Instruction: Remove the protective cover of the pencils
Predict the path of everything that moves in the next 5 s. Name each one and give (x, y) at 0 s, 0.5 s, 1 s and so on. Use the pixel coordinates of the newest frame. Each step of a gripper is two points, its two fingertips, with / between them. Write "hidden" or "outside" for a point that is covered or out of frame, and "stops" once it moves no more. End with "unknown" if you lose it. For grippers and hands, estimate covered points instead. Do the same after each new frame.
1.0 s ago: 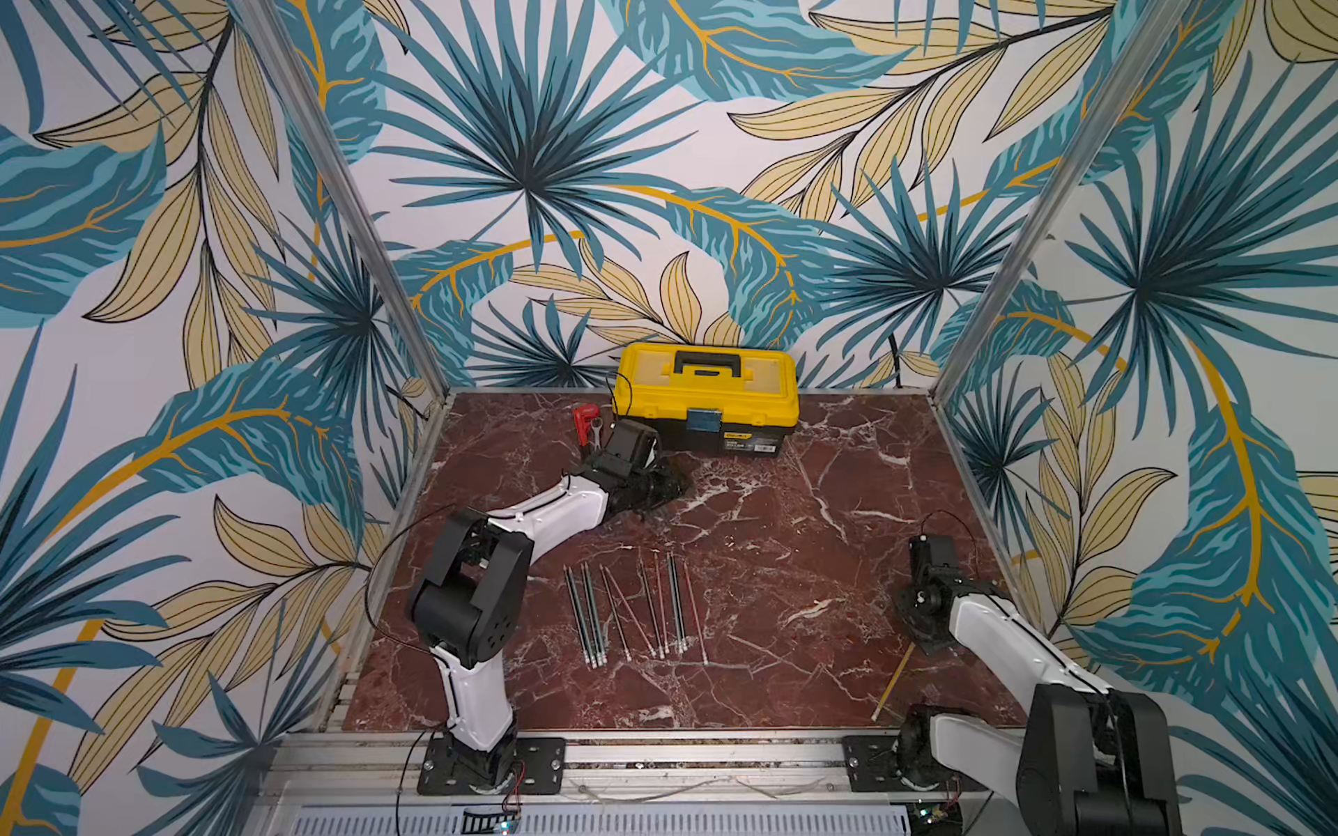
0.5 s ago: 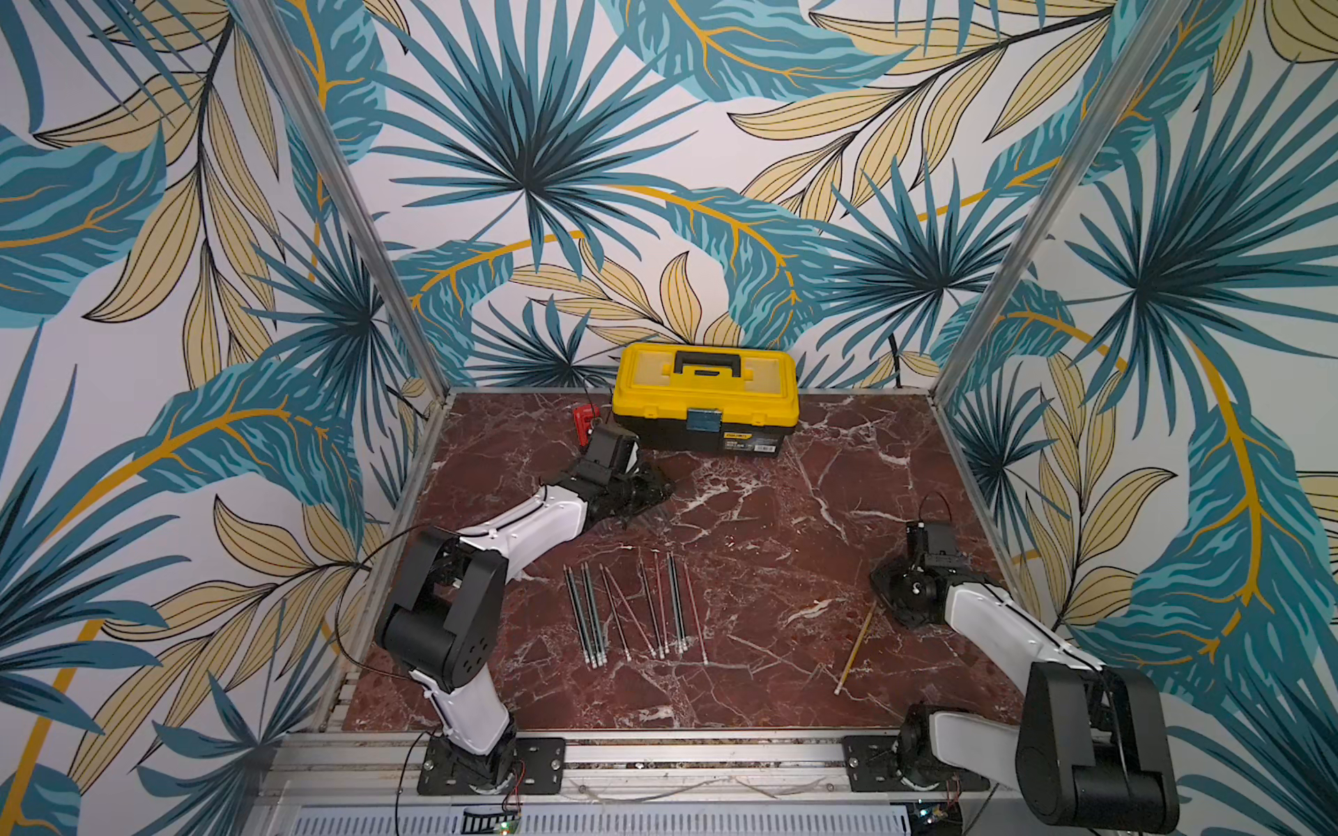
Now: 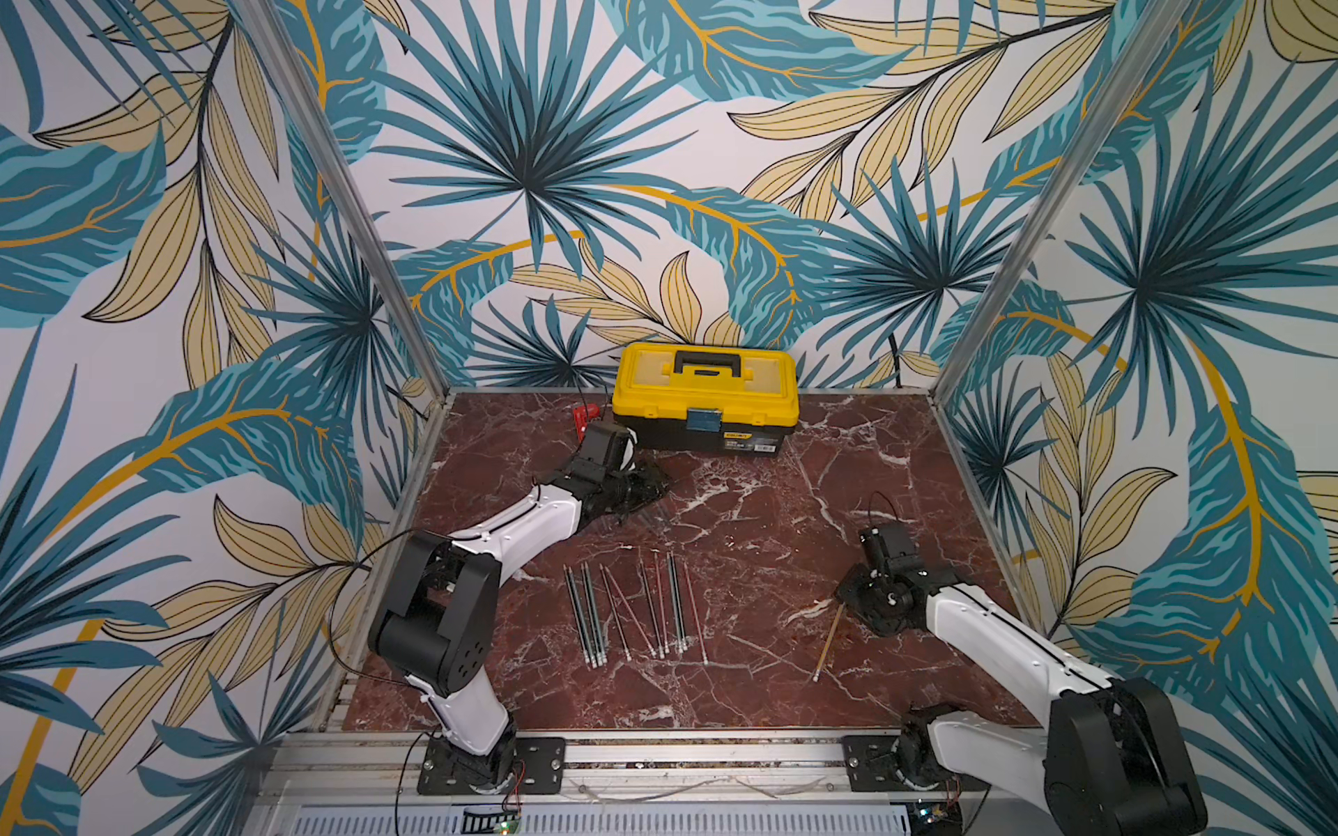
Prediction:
yellow pencil: (830, 635) (818, 630) (811, 626) (799, 621) (778, 608) (750, 589) (719, 564) (707, 552) (705, 552) (702, 552) (705, 566)
robot's left gripper: (659, 490)/(672, 482) (659, 490)/(672, 482) (658, 489)/(671, 481) (658, 489)/(670, 481) (658, 488)/(671, 480) (671, 481)/(683, 474) (691, 484)/(704, 478) (699, 488)/(712, 484) (706, 487)/(708, 486) (705, 488)/(707, 487) (705, 500)/(707, 499)
robot's right gripper: (838, 593)/(861, 612) (814, 612)/(832, 623) (814, 614)/(826, 619) (802, 601)/(808, 603) (787, 598)/(790, 599) (747, 565)/(749, 565) (715, 545)/(716, 545) (703, 528)/(704, 528) (699, 527)/(700, 527) (686, 536)/(688, 536) (687, 551)/(689, 551)

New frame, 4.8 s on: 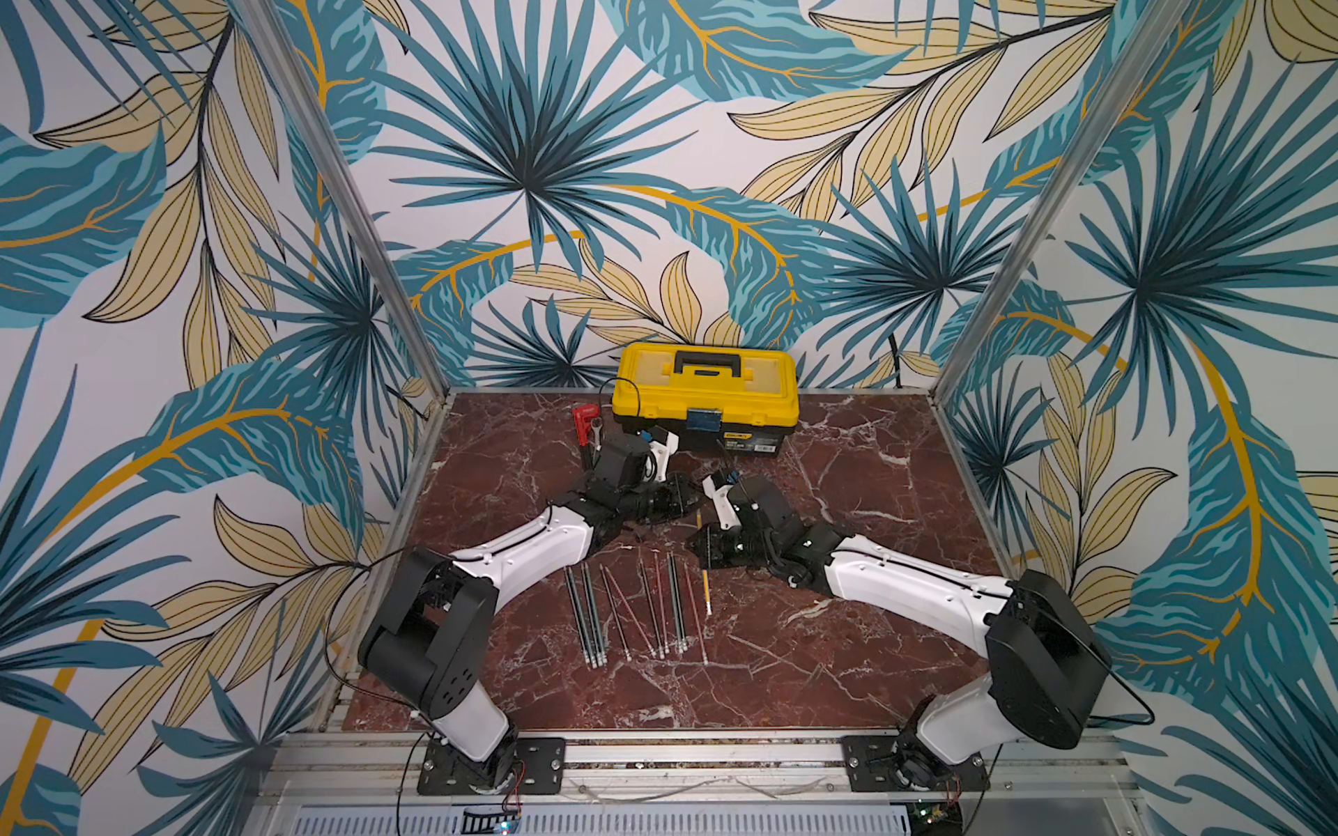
yellow pencil: (705, 560) (704, 577) (702, 594) (709, 626) (732, 629) (722, 623) stops
robot's left gripper: (705, 493)/(707, 492) (706, 510)/(708, 509) (697, 508)/(699, 507) (677, 466)/(680, 464) (692, 490)/(695, 489) (689, 501)/(692, 500) (681, 503)/(686, 499) (680, 503)/(687, 498) (660, 464)/(680, 454) (488, 519)/(533, 505) (468, 527)/(510, 512)
robot's right gripper: (687, 544)/(689, 544) (688, 563)/(690, 562) (682, 578)/(684, 578) (701, 605)/(703, 605) (720, 608)/(722, 608) (717, 605)/(720, 605) (709, 598)/(718, 598) (708, 564)/(727, 565) (790, 488)/(836, 501) (869, 505)/(928, 517) (870, 502)/(923, 513)

